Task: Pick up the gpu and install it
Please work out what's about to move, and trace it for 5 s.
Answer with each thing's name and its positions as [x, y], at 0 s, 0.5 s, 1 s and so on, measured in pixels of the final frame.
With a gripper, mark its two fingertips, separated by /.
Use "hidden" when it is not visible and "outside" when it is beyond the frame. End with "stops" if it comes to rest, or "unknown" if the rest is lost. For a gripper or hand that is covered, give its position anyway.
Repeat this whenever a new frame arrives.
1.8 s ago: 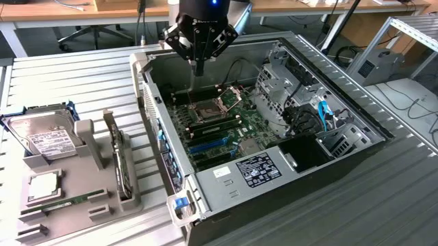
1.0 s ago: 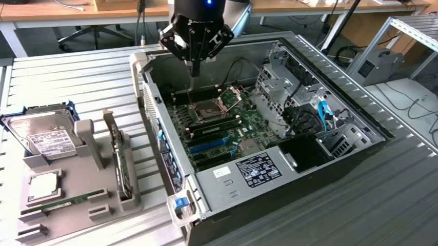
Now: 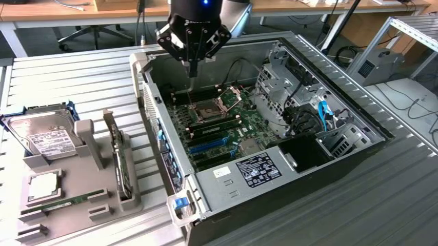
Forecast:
gripper: [192, 74]/[192, 74] [191, 74]/[191, 74] [191, 74]/[190, 74] [190, 74]/[190, 74] [189, 74]/[189, 74] [188, 75]/[187, 75] [185, 75]/[185, 75] [183, 75]/[183, 75] [182, 76]/[182, 76] [180, 76]/[180, 76] [178, 76]/[178, 76]

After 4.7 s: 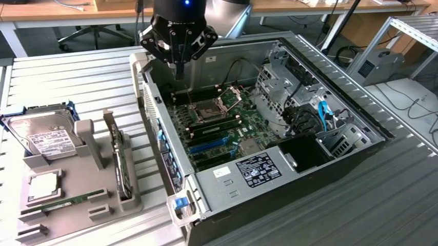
gripper: [179, 76]/[179, 76] [178, 76]/[177, 76] [175, 77]/[175, 77] [174, 77]/[173, 77] [172, 77]/[172, 77] [170, 78]/[170, 78] [169, 78]/[168, 78] [167, 78]/[167, 78] [166, 78]/[165, 78] stops

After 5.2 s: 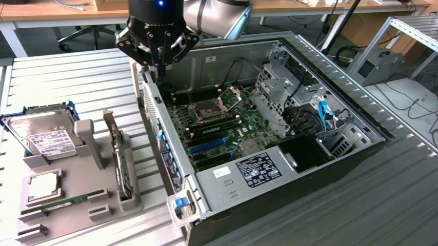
gripper: [162, 79]/[162, 79] [160, 79]/[160, 79] [158, 80]/[158, 80] [156, 80]/[156, 80] [154, 80]/[153, 80] [152, 81]/[151, 81] [149, 81]/[149, 81] [147, 82]/[147, 82] [145, 82]/[145, 82] [143, 82]/[142, 82] [139, 83]/[138, 83]

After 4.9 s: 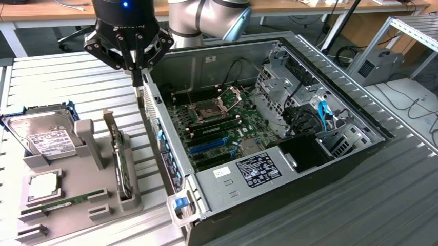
gripper: [139, 83]/[139, 83] [137, 83]/[136, 83] [134, 84]/[133, 84] [130, 85]/[130, 85] [126, 85]/[126, 85] [122, 86]/[121, 86] [119, 86]/[119, 86] [119, 86]/[119, 86] [119, 87]/[119, 87] [120, 89]/[120, 90] [121, 93]/[120, 93]

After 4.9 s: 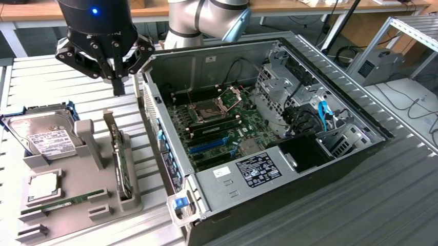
gripper: [121, 92]/[120, 92] [121, 95]/[121, 95] [122, 97]/[122, 97] [123, 100]/[122, 100] [124, 102]/[123, 102] [124, 104]/[124, 104] [125, 107]/[125, 107] [125, 110]/[125, 110] [126, 112]/[125, 113] [126, 116]/[125, 116] [126, 119]/[126, 119]

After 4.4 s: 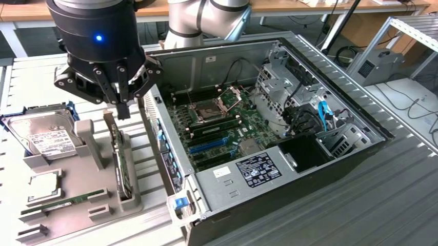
gripper: [126, 115]/[125, 115] [126, 118]/[126, 118] [127, 122]/[127, 123] [127, 123]/[127, 123] [127, 123]/[127, 123] [127, 123]/[127, 123] [132, 122]/[121, 124] [140, 120]/[113, 125] [139, 121]/[112, 126] [137, 122]/[109, 127] [137, 125]/[110, 130]

